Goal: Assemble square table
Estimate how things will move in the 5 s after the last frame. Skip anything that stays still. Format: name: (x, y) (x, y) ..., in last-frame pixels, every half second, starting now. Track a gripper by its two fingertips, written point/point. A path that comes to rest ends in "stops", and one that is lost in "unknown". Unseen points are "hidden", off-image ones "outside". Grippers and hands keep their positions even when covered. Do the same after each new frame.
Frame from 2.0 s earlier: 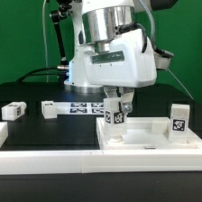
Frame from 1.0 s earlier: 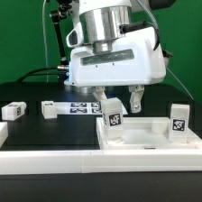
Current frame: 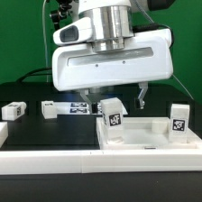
gripper: (98, 113)/(135, 109) (95, 114)/(131, 108) (104, 112)/(121, 110) (105, 112)/(122, 111) (107, 112)/(122, 112) (111, 112)/(122, 112) (112, 111)/(119, 112) (114, 111)/(120, 112) (107, 111)/(129, 112) (101, 113)/(132, 111) (95, 114)/(131, 111)

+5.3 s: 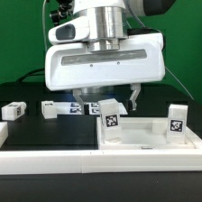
white table leg with tags: (110, 121) (110, 121) (109, 121) (111, 121) (113, 122) stops
gripper: (90, 114)/(128, 110) (91, 114)/(123, 111) (99, 113)/(115, 112) (106, 113)/(121, 113) (109, 114)/(119, 114) (113, 113)/(119, 114) (115, 113)/(119, 115) (111, 112)/(130, 114) (105, 113)/(137, 113) (97, 113)/(135, 111) (95, 114)/(132, 111)

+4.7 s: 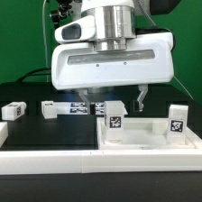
gripper: (96, 114)/(133, 111) (98, 114)/(128, 111) (105, 113)/(121, 112) (106, 113)/(122, 113) (108, 112)/(119, 114) (113, 112)/(119, 114) (116, 112)/(117, 114) (116, 112)/(118, 115) (109, 111)/(127, 114) (103, 112)/(132, 113) (102, 111)/(139, 111)

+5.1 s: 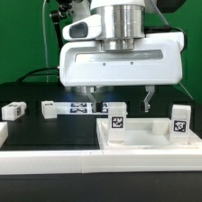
gripper: (102, 112)/(140, 111) (105, 112)/(132, 111) (109, 112)/(126, 111) (109, 111)/(124, 112) (109, 111)/(119, 113) (111, 111)/(116, 113) (113, 111)/(116, 114) (110, 110)/(131, 115) (104, 112)/(134, 114) (97, 114)/(134, 113) (91, 115)/(129, 112)

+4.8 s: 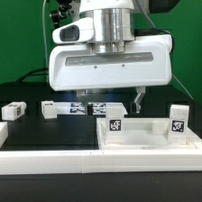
gripper: (93, 115)/(130, 112) (100, 114)/(120, 113) (102, 114)/(119, 114) (109, 114)/(123, 115) (111, 113)/(119, 114) (116, 112)/(118, 115) (119, 113)/(118, 116) (120, 112)/(117, 118) (114, 112)/(126, 117) (109, 112)/(136, 116) (104, 114)/(139, 115)

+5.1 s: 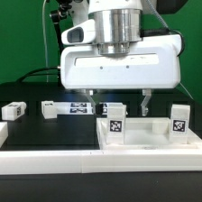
white table leg with tags: (116, 125) (116, 125) (116, 125) (114, 124) (115, 124) (116, 124) (114, 124) (112, 125) (110, 125) stops
white table leg with tags: (180, 125) (180, 125) (180, 125) (178, 121) (178, 121) (179, 124) (178, 125) (176, 125) (174, 126) stops
gripper: (102, 114)/(138, 115) (101, 115)/(132, 114) (108, 114)/(124, 114) (109, 113)/(121, 115) (112, 112)/(117, 115) (118, 112)/(117, 115) (115, 112)/(110, 116) (116, 111)/(107, 117) (127, 89)/(118, 92) (131, 88)/(125, 92) (134, 90)/(136, 94)

